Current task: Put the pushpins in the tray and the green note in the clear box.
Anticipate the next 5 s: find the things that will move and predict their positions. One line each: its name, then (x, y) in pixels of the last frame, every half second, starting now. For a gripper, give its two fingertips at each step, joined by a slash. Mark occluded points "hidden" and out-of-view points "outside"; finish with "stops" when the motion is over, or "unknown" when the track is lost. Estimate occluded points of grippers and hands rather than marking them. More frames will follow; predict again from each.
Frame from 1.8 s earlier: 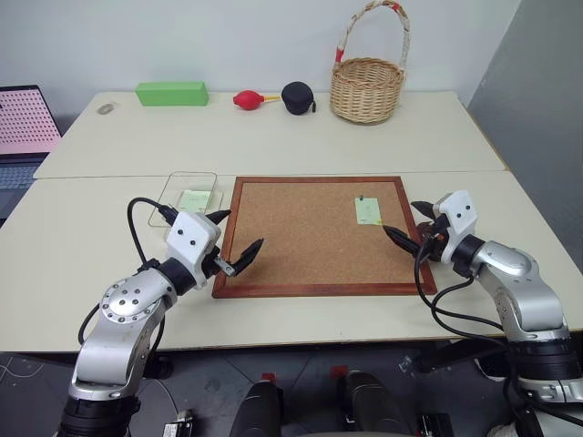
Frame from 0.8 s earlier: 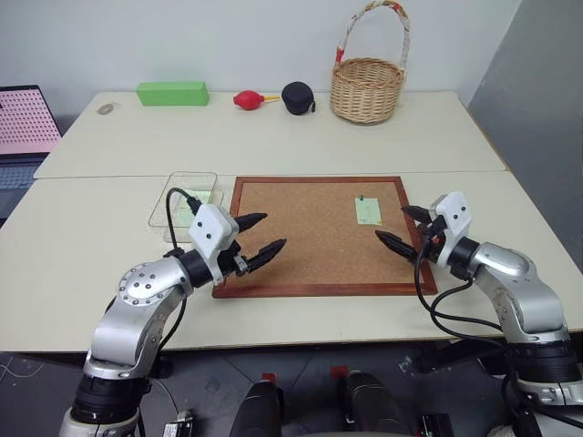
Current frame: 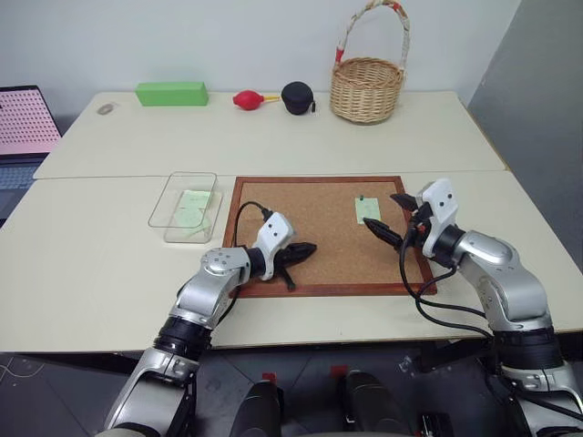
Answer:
dark green pushpin: (361, 198) (360, 199) (359, 200) (358, 199) (359, 189) (361, 179) (421, 212) (441, 234) hidden hidden (444, 229)
right gripper: (363, 218)/(389, 196) (360, 213)/(379, 196) (357, 207)/(368, 197) (355, 200)/(359, 197) (357, 190)/(360, 187) (359, 180)/(362, 178) (419, 213)/(422, 210) (437, 236)/(446, 229) (414, 227)/(431, 215) (375, 220)/(393, 208) (369, 223)/(376, 218)

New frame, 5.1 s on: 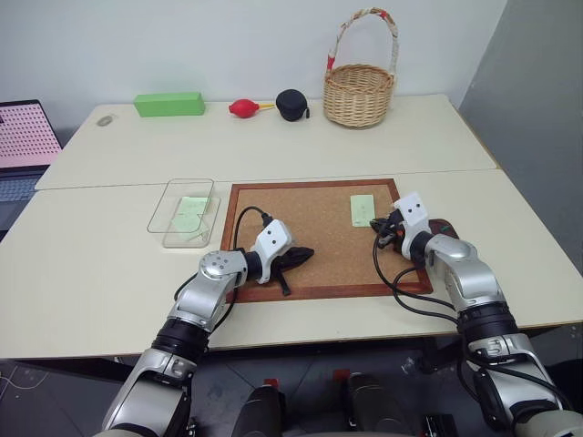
green paper note: (363, 211) (361, 210) (363, 210) (363, 210) (363, 210) (364, 210) (364, 210) (364, 206) (366, 192) (354, 195) (338, 198)
yellow pushpin: (373, 224) (377, 214) (407, 209) (431, 234) (428, 242) hidden hidden hidden hidden hidden hidden
white pushpin: (363, 210) (361, 209) (363, 209) (363, 209) (363, 209) (364, 209) (364, 209) (364, 203) (366, 189) (354, 192) (338, 196)
left gripper: (313, 250)/(314, 252) (313, 250)/(314, 252) (314, 250)/(315, 252) (314, 250)/(315, 251) (314, 249)/(315, 251) (315, 249)/(316, 250) (315, 249)/(316, 250) (315, 249)/(316, 251) (314, 248)/(315, 250) (315, 228)/(326, 232) (318, 208)/(338, 210)
right gripper: (370, 223)/(374, 220) (375, 214)/(378, 212) (406, 210)/(409, 207) (430, 234)/(433, 230) (430, 239)/(442, 229) (376, 220)/(388, 209) (355, 220)/(367, 210) (356, 214)/(363, 208) (359, 205)/(361, 202) (351, 210)/(353, 207) (343, 213)/(345, 209)

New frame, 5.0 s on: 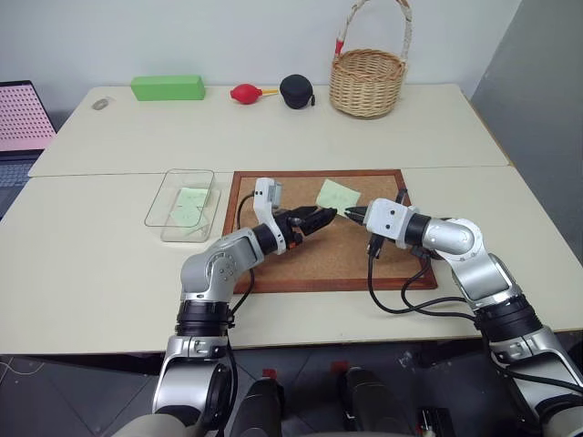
green paper note: (338, 198) (339, 208) (339, 217) (337, 219) (332, 212) (332, 214) (328, 217) (325, 214) (324, 212) (316, 203) (209, 172)
white pushpin: (338, 196) (338, 197) (338, 199) (337, 197) (335, 191) (335, 191) (343, 177) (427, 221) (443, 238) hidden hidden
left gripper: (318, 208)/(338, 210) (317, 208)/(337, 215) (317, 208)/(336, 219) (321, 207)/(341, 219) (330, 202)/(349, 209) (334, 209)/(343, 211) (333, 213)/(338, 214) (330, 211)/(334, 212) (328, 209)/(333, 210) (321, 198)/(324, 200) (212, 168)/(217, 170)
right gripper: (343, 213)/(345, 209) (340, 208)/(342, 205) (337, 204)/(339, 200) (334, 198)/(336, 195) (332, 192)/(334, 188) (332, 192)/(334, 188) (339, 178)/(342, 175) (424, 223)/(427, 220) (437, 236)/(450, 226) (412, 232)/(433, 208) (346, 223)/(363, 185)

